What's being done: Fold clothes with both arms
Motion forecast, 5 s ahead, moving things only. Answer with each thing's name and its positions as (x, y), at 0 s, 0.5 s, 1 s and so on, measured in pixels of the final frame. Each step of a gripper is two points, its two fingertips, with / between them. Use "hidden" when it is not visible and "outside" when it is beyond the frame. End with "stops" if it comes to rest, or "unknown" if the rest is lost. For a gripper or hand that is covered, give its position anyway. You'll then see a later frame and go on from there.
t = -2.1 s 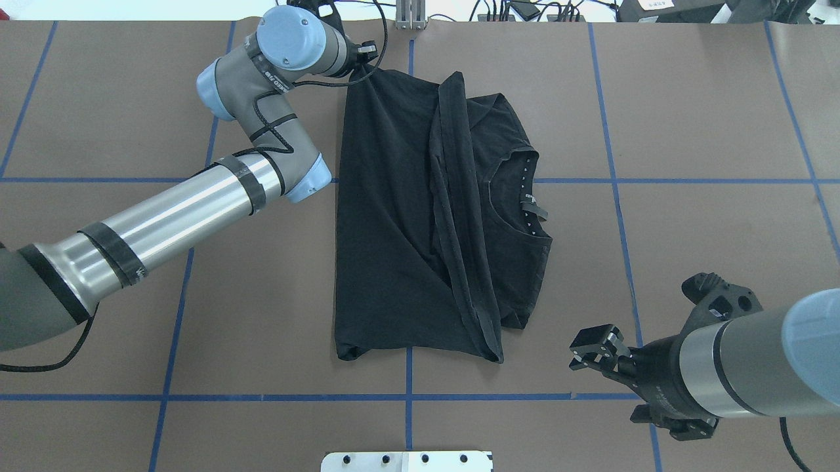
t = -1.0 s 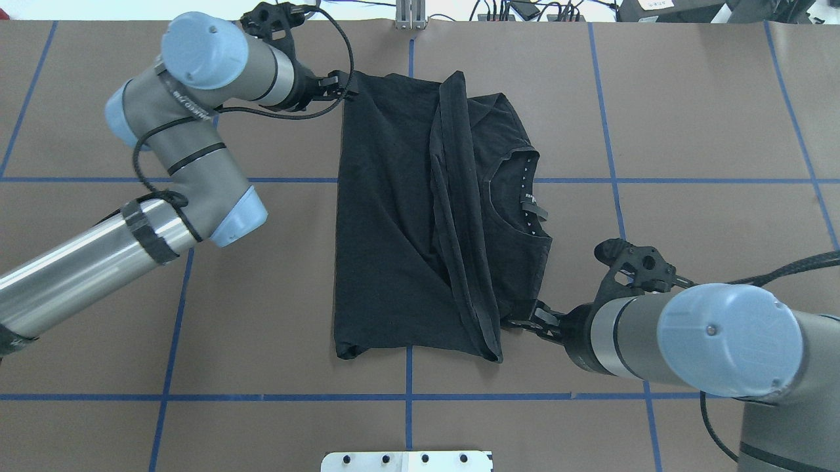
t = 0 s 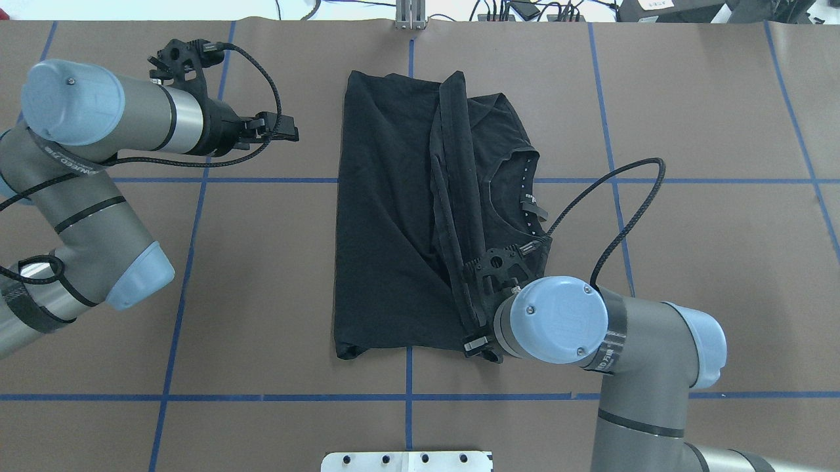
black T-shirt: (433, 218) (433, 218) (433, 218) (433, 218) (436, 222) (443, 234) (446, 240) stops
robot's right gripper: (479, 340)/(516, 325) (473, 337)/(501, 322) (477, 339)/(501, 326) (492, 333)/(493, 332) (512, 323)/(512, 323) (531, 368)/(531, 368) (520, 361)/(549, 353) (474, 352)/(526, 337) (471, 355)/(503, 345) (478, 360)/(496, 354) (482, 358)/(498, 353)

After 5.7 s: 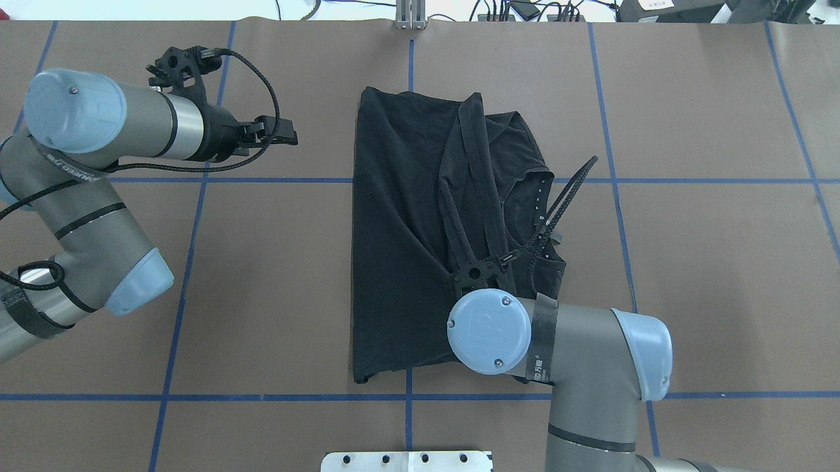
black T-shirt: (449, 239) (463, 249) stops
robot's left gripper: (249, 148)/(294, 139) (250, 149)/(294, 138) (250, 149)/(295, 139) (250, 149)/(295, 139) (250, 149)/(295, 139) (250, 149)/(295, 139) (250, 149)/(295, 139) (249, 149)/(294, 139) (282, 182)/(323, 163) (333, 303)/(369, 279) (353, 382)/(386, 363)
robot's right gripper: (513, 343)/(514, 343) (543, 364)/(545, 364) (515, 344)/(562, 346) (518, 318)/(561, 351) (535, 309)/(567, 348) (530, 325)/(561, 364) (533, 334)/(554, 359) (541, 347)/(543, 349) stops

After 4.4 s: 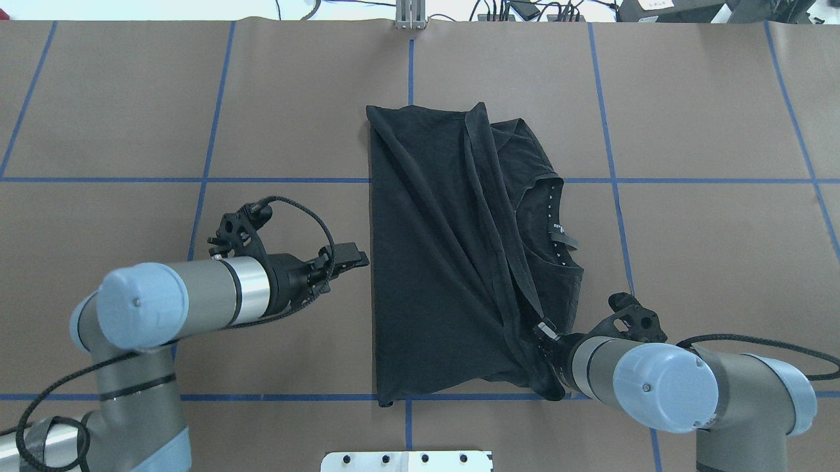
black T-shirt: (466, 254) (466, 254) (466, 254) (466, 254) (465, 236) (464, 208) (462, 190) (460, 171) stops
robot's left gripper: (328, 282)/(364, 258) (349, 376)/(384, 356) (369, 393)/(399, 376) (386, 388)/(392, 384) (394, 375)/(395, 375) (382, 265)/(383, 264) (377, 166)/(377, 166) (369, 100)/(374, 96) (345, 68)/(377, 44) (272, 98)/(312, 83) (134, 122)/(179, 134)
robot's right gripper: (544, 350)/(545, 352) (544, 350)/(545, 352) (543, 351)/(544, 353) (542, 351)/(543, 353) (545, 343)/(547, 345) (554, 274)/(555, 276) (536, 186)/(537, 188) (514, 118)/(517, 120) (493, 54)/(521, 77) (551, 61)/(590, 92) (674, 113)/(725, 130)

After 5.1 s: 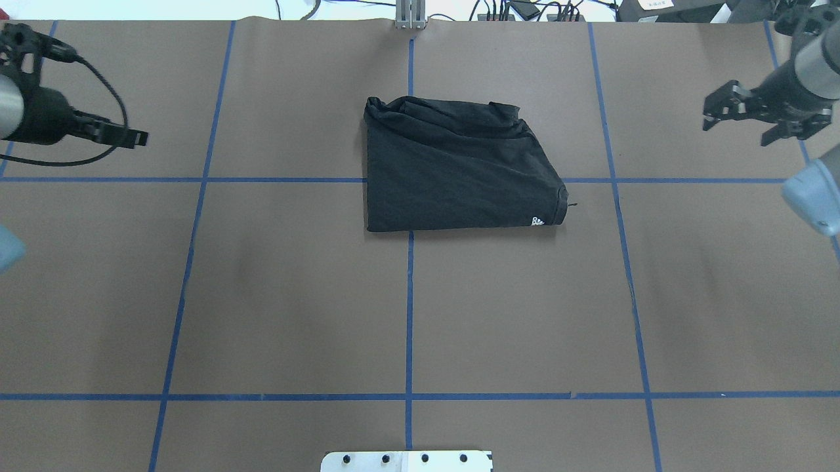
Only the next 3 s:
robot's left gripper: (103, 122)/(148, 138) outside outside outside outside outside outside
robot's right gripper: (702, 125)/(755, 139) (838, 175)/outside outside outside outside outside outside

